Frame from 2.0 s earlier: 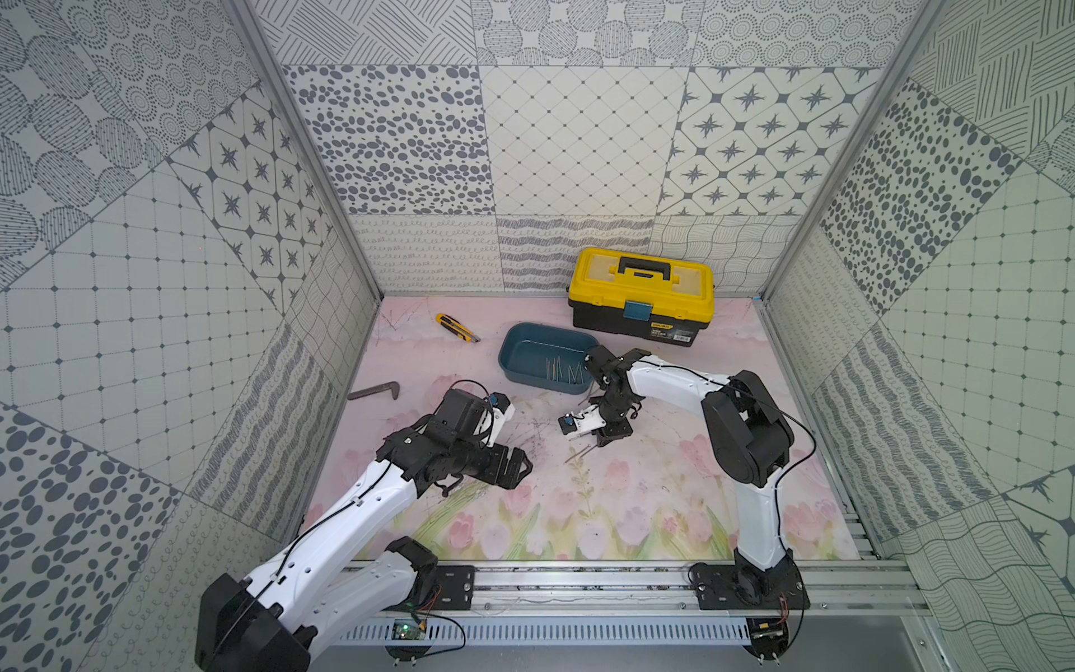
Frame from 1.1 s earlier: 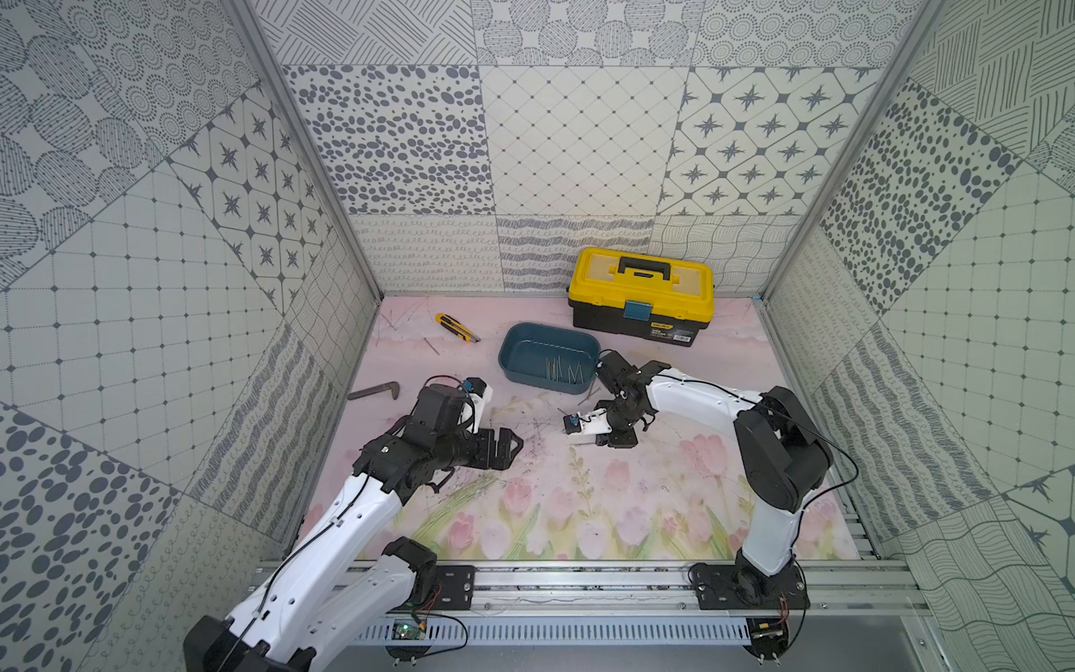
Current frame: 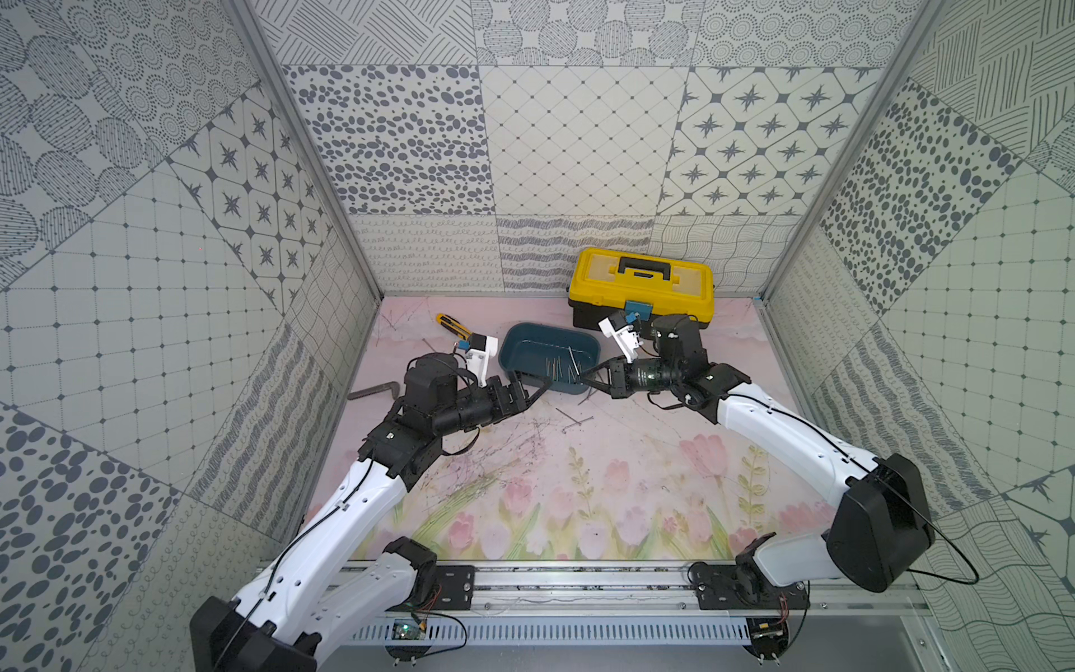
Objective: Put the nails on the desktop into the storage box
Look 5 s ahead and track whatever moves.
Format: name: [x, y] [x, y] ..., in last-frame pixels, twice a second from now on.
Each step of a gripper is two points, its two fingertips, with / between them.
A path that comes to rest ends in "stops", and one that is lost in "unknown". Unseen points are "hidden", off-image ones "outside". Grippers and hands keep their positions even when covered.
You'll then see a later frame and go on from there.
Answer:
robot's left gripper: [527, 391]/[549, 383] [553, 370]/[574, 363] [562, 362]/[574, 359] [571, 358]/[571, 358] [568, 346]/[569, 345] [562, 333]/[562, 333] [556, 356]/[557, 356] [551, 360]/[561, 360] [523, 351]/[538, 349] [450, 358]/[472, 344] [420, 356]/[437, 341]
robot's right gripper: [579, 378]/[580, 378] [573, 376]/[574, 376] [570, 377]/[570, 377] [568, 376]/[568, 376] [576, 370]/[593, 369] [604, 350]/[626, 352] [631, 360]/[656, 364] [628, 389]/[659, 390] [600, 411]/[627, 403] [572, 403]/[596, 393] [569, 411]/[593, 402]

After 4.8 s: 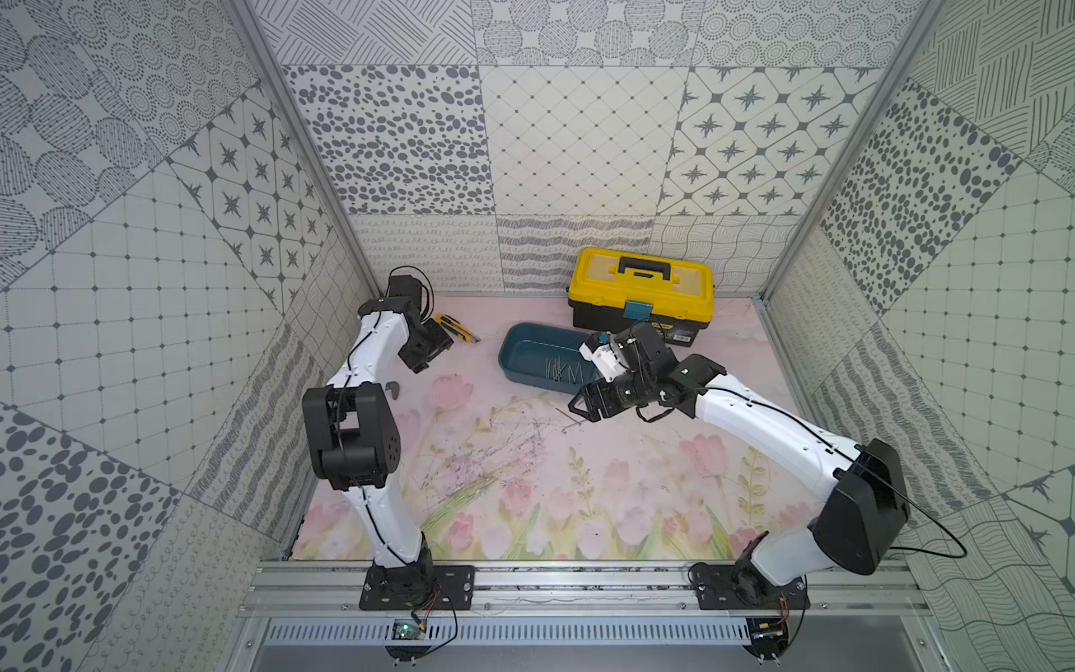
thin steel nail: hidden [432, 346] [432, 346] [432, 346] [430, 348] [435, 355] [457, 379] [481, 394] [507, 390] [536, 387] [558, 379]
robot's left gripper: [427, 361]/[446, 345] [420, 352]/[435, 338] [424, 348]/[437, 335] [425, 351]/[435, 341] [426, 351]/[429, 348] [428, 352]/[428, 352] [458, 380]/[458, 380] [476, 396]/[476, 396] [510, 381]/[510, 381] [537, 382]/[537, 382] [559, 380]/[559, 380]
robot's right gripper: [569, 408]/[593, 398] [571, 418]/[596, 410] [561, 411]/[585, 406] [561, 407]/[585, 402] [583, 400]/[609, 395] [588, 392]/[615, 387] [583, 393]/[608, 388] [568, 401]/[592, 391] [554, 384]/[571, 383] [580, 413]/[594, 376] [576, 402]/[590, 362]

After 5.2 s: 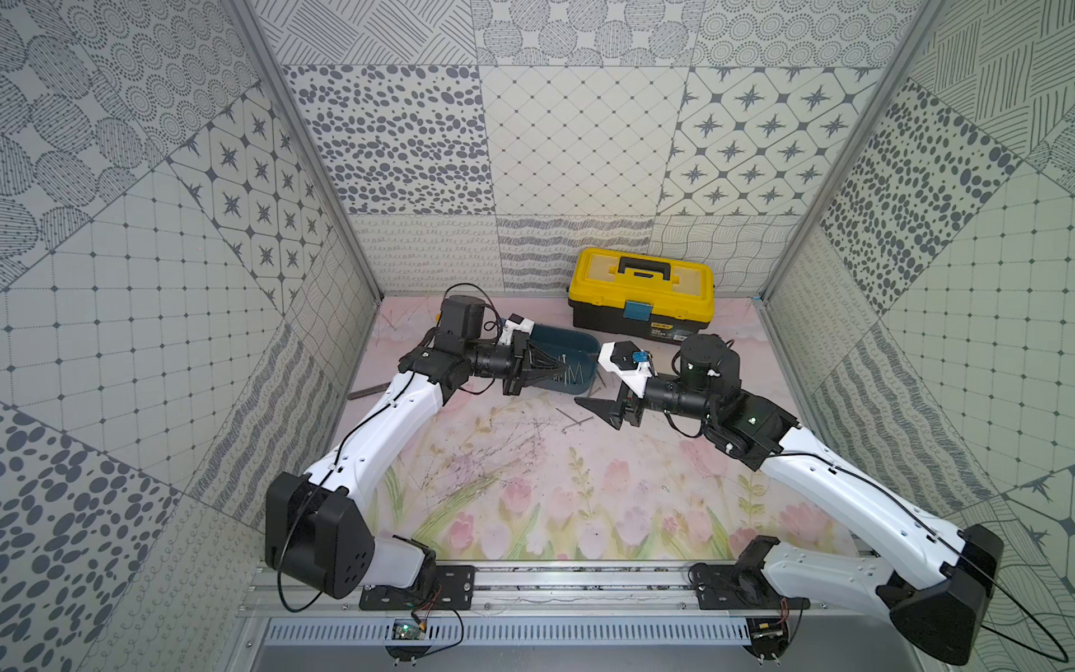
robot's left gripper: [564, 370]/[564, 370] [565, 352]/[565, 352] [564, 375]/[564, 375] [558, 375]/[558, 375] [557, 376]/[557, 376] [558, 375]/[558, 375] [554, 375]/[559, 374] [519, 365]/[535, 360] [506, 389]/[523, 383] [506, 401]/[522, 395] [500, 404]/[528, 391]
robot's right gripper: [576, 400]/[589, 358] [590, 366]/[606, 342] [581, 327]/[586, 339] [556, 346]/[564, 360] [550, 346]/[558, 359] [546, 350]/[551, 359] [549, 356]/[549, 357] [553, 334]/[554, 334] [532, 354]/[532, 352] [553, 366]/[553, 363] [550, 360]/[553, 329]

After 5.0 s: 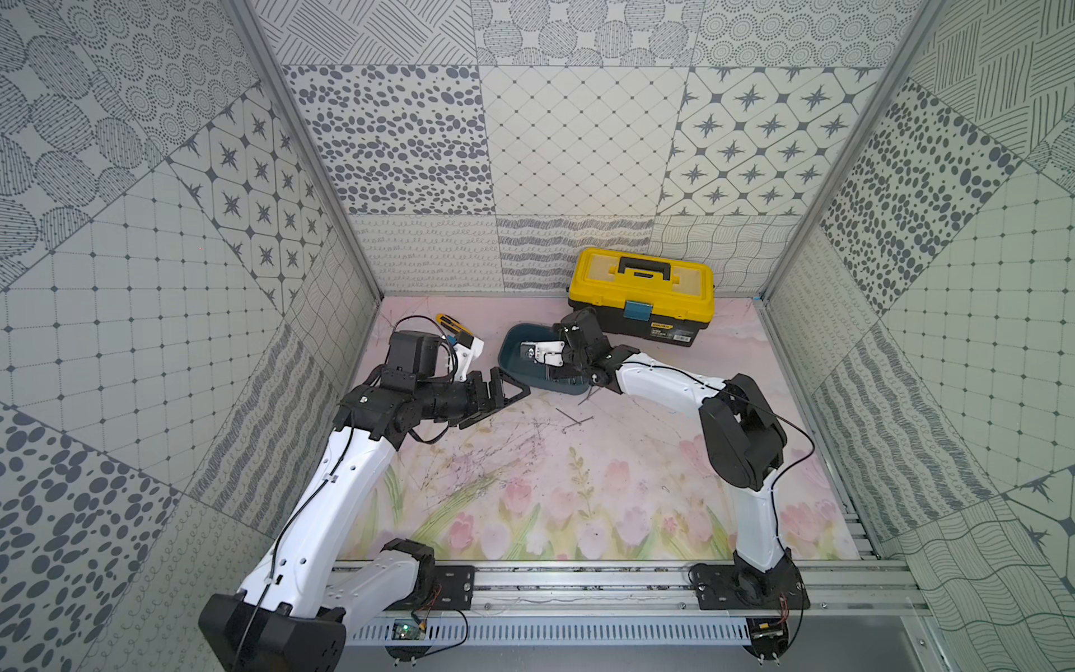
thin steel nail: [568, 415] [568, 415] [568, 415] [568, 415] [568, 415] [568, 415] [568, 408] [566, 396] [559, 375] stops
thin steel nail: [578, 423] [578, 423] [578, 423] [578, 423] hidden hidden hidden [582, 446] [574, 460] [562, 469] [553, 473]
robot's left gripper: [500, 404]/[528, 391] [499, 416]/[530, 403] [502, 431]/[536, 419] [500, 453]/[535, 443] [500, 453]/[535, 443] [500, 451]/[535, 441] [500, 452]/[535, 442] [514, 426]/[544, 412] [540, 388]/[558, 373] [554, 370]/[562, 361] [558, 372]/[563, 366]
robot's right gripper: [550, 360]/[553, 329] [572, 318]/[605, 295] [586, 422]/[604, 411] [573, 438]/[586, 430] [565, 427]/[576, 419] [564, 422]/[571, 417] [575, 425]/[576, 424] [569, 398]/[570, 397] [563, 381]/[564, 381] stops

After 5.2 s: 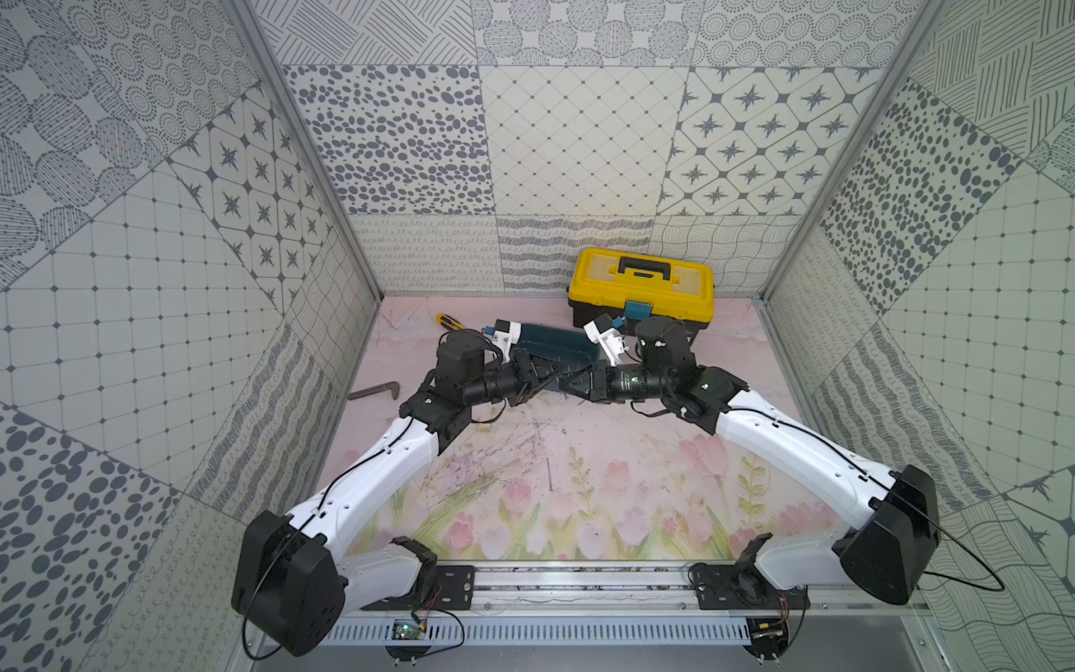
thin steel nail: [559, 375] [561, 367] [565, 355] [565, 354] [563, 366] stops
robot's left gripper: [561, 369]/[562, 367] [563, 360]/[563, 360] [568, 337]/[569, 337] [569, 342]/[569, 342] [567, 359]/[568, 359] [562, 357]/[574, 356] [548, 345]/[566, 342] [490, 407]/[516, 399] [474, 472]/[502, 458] stops
robot's right gripper: [560, 386]/[560, 386] [564, 376]/[576, 380] [599, 377]/[614, 376] [620, 394]/[638, 391] [629, 406]/[648, 402] [631, 410]/[651, 407] [617, 415]/[636, 412] [564, 447]/[583, 440] [551, 476]/[568, 467] [551, 483]/[565, 476] [551, 484]/[561, 479]

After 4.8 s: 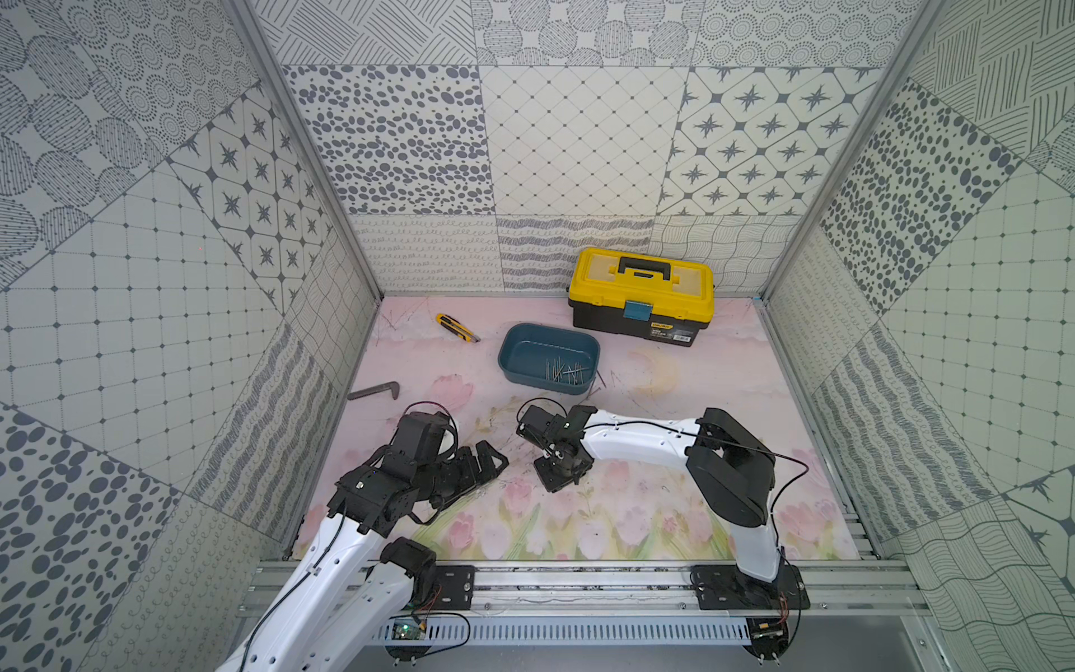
thin steel nail: [551, 474] [563, 451] [576, 429] [582, 412] [579, 404] [576, 396] [572, 395] [571, 394] [572, 391] [573, 363] [569, 346]
robot's left gripper: [472, 479]/[506, 459] [472, 478]/[506, 457] [482, 472]/[512, 449] [518, 431]/[536, 410] [552, 400]/[567, 384] [564, 384]/[575, 372] [569, 377]/[577, 370] [572, 378]/[575, 376] [576, 375]/[576, 375] [580, 342]/[580, 342] [571, 328]/[571, 328]
robot's right gripper: [550, 484]/[562, 477] [554, 482]/[556, 481] [563, 461]/[565, 461] [590, 404]/[592, 404] [583, 397]/[585, 398] [575, 400]/[576, 400] [573, 404]/[573, 404] [570, 404]/[571, 404] [571, 397]/[579, 401] [593, 393]/[603, 396] [612, 402]/[626, 401]

